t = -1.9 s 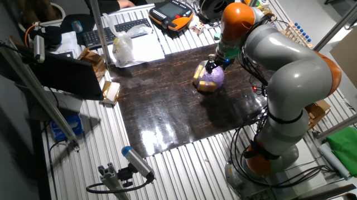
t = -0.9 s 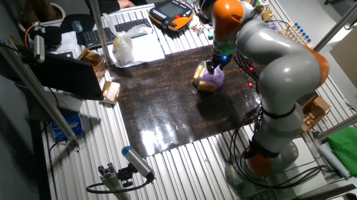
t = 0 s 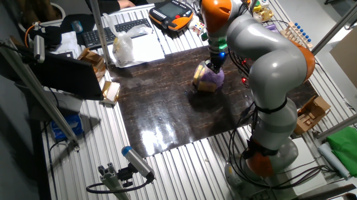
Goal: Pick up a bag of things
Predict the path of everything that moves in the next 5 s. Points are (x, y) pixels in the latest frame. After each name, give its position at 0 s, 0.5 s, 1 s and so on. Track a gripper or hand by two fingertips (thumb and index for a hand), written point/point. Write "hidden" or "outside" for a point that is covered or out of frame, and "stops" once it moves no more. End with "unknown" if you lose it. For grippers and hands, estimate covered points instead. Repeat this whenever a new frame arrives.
gripper: (216, 72)/(216, 72) (216, 72)/(216, 72) (216, 72)/(216, 72) (215, 72)/(215, 72) (215, 72)/(216, 72) (212, 73)/(216, 71) (207, 73)/(214, 70) (204, 75)/(212, 72) (203, 76)/(212, 73) stops

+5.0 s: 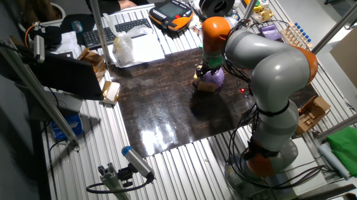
white plastic bag: (124, 44) (124, 45) (124, 46) (125, 47) (127, 53) stops
human hand: (131, 7)/(137, 6) (126, 18)/(129, 19) (121, 30)/(122, 33) (120, 35)/(119, 40) (133, 14)/(134, 20) (139, 4)/(142, 9) (141, 2)/(145, 5) stops
gripper: (201, 78)/(211, 74) (200, 78)/(210, 75) (199, 79)/(210, 76) (199, 81)/(209, 77) (199, 81)/(209, 77) (198, 81)/(209, 78) (198, 82)/(209, 78) (197, 83)/(209, 80) (197, 83)/(209, 79) (200, 82)/(206, 80) (203, 81)/(203, 81)

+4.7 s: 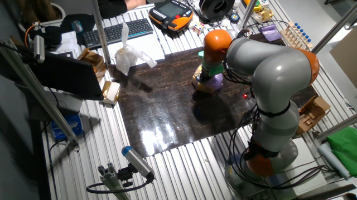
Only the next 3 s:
clear bag of yellow and purple sponges: (208, 79) (206, 80) (208, 80) (215, 78) (222, 76) stops
human hand: (142, 2)/(146, 3) (142, 2)/(146, 3) (141, 2)/(146, 3) (141, 1)/(145, 2) (140, 1)/(145, 2) (139, 5)/(143, 7) (138, 16)/(141, 21)
gripper: (200, 82)/(206, 80) (203, 81)/(203, 81) (204, 77)/(204, 77) (210, 75)/(210, 75) (220, 74)/(220, 74) (225, 69)/(225, 69) (224, 69)/(224, 69)

